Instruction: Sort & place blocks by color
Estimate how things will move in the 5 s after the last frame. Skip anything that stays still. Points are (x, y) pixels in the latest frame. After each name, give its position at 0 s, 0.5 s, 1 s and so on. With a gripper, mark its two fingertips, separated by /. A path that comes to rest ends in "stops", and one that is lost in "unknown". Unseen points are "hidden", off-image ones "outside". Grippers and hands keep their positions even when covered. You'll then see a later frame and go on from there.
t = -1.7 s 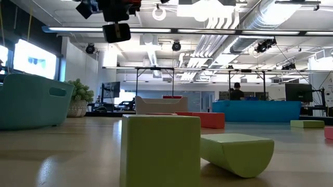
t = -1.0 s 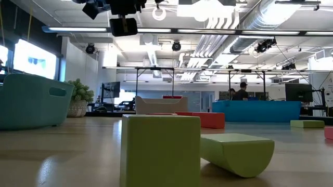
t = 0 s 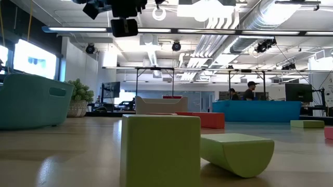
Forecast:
small red block: hidden (142, 7) (152, 17) (180, 41) (209, 65) (227, 86) (231, 99) hidden hidden hidden hidden
robot's left gripper: outside (151, 12)/outside (148, 20)/(145, 0) (150, 30)/(148, 14) (151, 41)/(152, 27) (150, 43)/(152, 30) (150, 43)/(153, 30) (150, 44)/(153, 31) (150, 46)/(152, 33) (148, 49)/(151, 37) (144, 55)/(146, 43)
robot's right gripper: outside outside/(138, 1) (143, 11)/(144, 15) (179, 42)/(182, 43) (211, 66)/(215, 65) (222, 87)/(226, 87) (226, 102)/(230, 101) (235, 101)/(240, 100) (234, 78)/(240, 79) (239, 64)/(243, 65) (244, 51)/(246, 57)

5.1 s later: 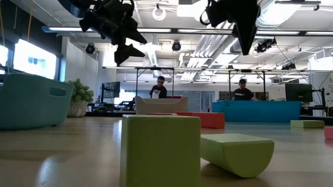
flat green block: (307, 124) (307, 124) (307, 124) (307, 124) (307, 124) (306, 124) (305, 124) (292, 119) (230, 95) (184, 77) (165, 78)
robot's left gripper: (144, 55)/(147, 44) (144, 55)/(146, 44) (144, 57)/(146, 46) (144, 58)/(147, 47) (144, 59)/(148, 49) (144, 59)/(148, 49) (144, 59)/(148, 49) (144, 59)/(147, 49) (144, 59)/(147, 49) (142, 61)/(147, 54) (142, 62)/(147, 54)
robot's right gripper: (245, 48)/(246, 55) (269, 50)/(263, 53) (307, 86)/(292, 86) (322, 113)/(302, 112) (313, 120)/(295, 118) (309, 124)/(293, 122) (305, 130)/(297, 128) (292, 125)/(289, 123) (220, 93)/(221, 94) (177, 69)/(180, 71) (161, 77)/(164, 78)

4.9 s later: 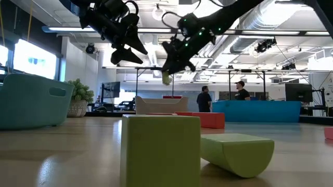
robot's left gripper: (142, 62)/(147, 54) (143, 61)/(147, 53) (146, 59)/(148, 51) (153, 49)/(155, 40) (163, 32)/(165, 22) (176, 49)/(180, 42) (180, 87)/(184, 85) (178, 102)/(182, 102) (177, 113)/(179, 116) (179, 117)/(181, 120) (180, 117)/(181, 118)
robot's right gripper: (162, 72)/(165, 74) (162, 89)/(167, 91) (163, 69)/(170, 73) (174, 35)/(181, 40) (178, 26)/(185, 30) (179, 25)/(186, 29) (181, 29)/(187, 32) (181, 30)/(188, 33) stops

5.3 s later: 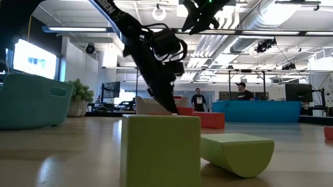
orange-red block: (183, 113) (156, 78) (108, 51) (71, 61) (35, 70) (5, 79) (2, 85) hidden hidden hidden hidden
robot's left gripper: (175, 112)/(176, 112) (149, 79)/(150, 78) (101, 52)/(103, 51) (58, 66)/(58, 64) (24, 78)/(18, 78) (13, 88)/(4, 89) (9, 91)/outside (3, 91)/outside (3, 91)/outside (5, 86)/outside (49, 62)/(41, 56)
robot's right gripper: (182, 32)/(189, 34) (181, 32)/(187, 35) (183, 36)/(189, 38) (182, 35)/(188, 40) (197, 28)/(204, 38) (255, 20)/(264, 31) (328, 15)/(327, 24) outside outside outside outside

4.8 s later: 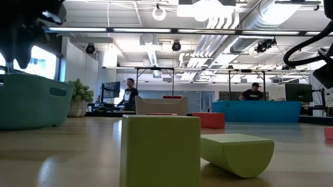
red rectangular block: hidden hidden (319, 99) (244, 80) (232, 78) (239, 90) (243, 98) hidden hidden hidden hidden
robot's left gripper: (27, 72)/(16, 66) (81, 55)/(79, 50) (110, 52)/(114, 46) (115, 51)/(120, 45) (115, 51)/(120, 44) (115, 51)/(120, 44) (118, 49)/(124, 41) (117, 49)/(123, 41) (85, 49)/(89, 35) (9, 27)/outside outside
robot's right gripper: outside outside (315, 103)/(319, 106) (233, 80)/(236, 81) (224, 79)/(226, 78) (234, 90)/(236, 88) (241, 99)/(243, 97) (239, 98)/(244, 96) (228, 84)/(234, 82) (225, 79)/(232, 77) (227, 81)/(234, 80)

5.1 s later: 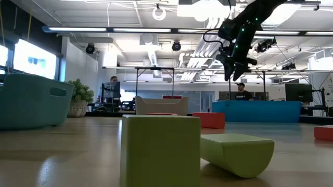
small green block: hidden hidden hidden hidden hidden hidden (94, 33) (136, 46) (147, 63) (151, 83) (152, 90)
robot's left gripper: outside outside outside outside outside outside (108, 43)/(111, 39) (137, 47)/(139, 46) (146, 63)/(148, 63) (150, 83)/(152, 83) (150, 90)/(153, 91)
robot's right gripper: (226, 81)/(234, 81) (230, 83)/(237, 83) (231, 83)/(239, 83) (231, 83)/(239, 83) (231, 83)/(239, 83) (229, 83)/(236, 84) (226, 82)/(233, 83) (213, 76)/(220, 80) (189, 61)/(197, 67) (183, 56)/(192, 63) (182, 54)/(192, 63)

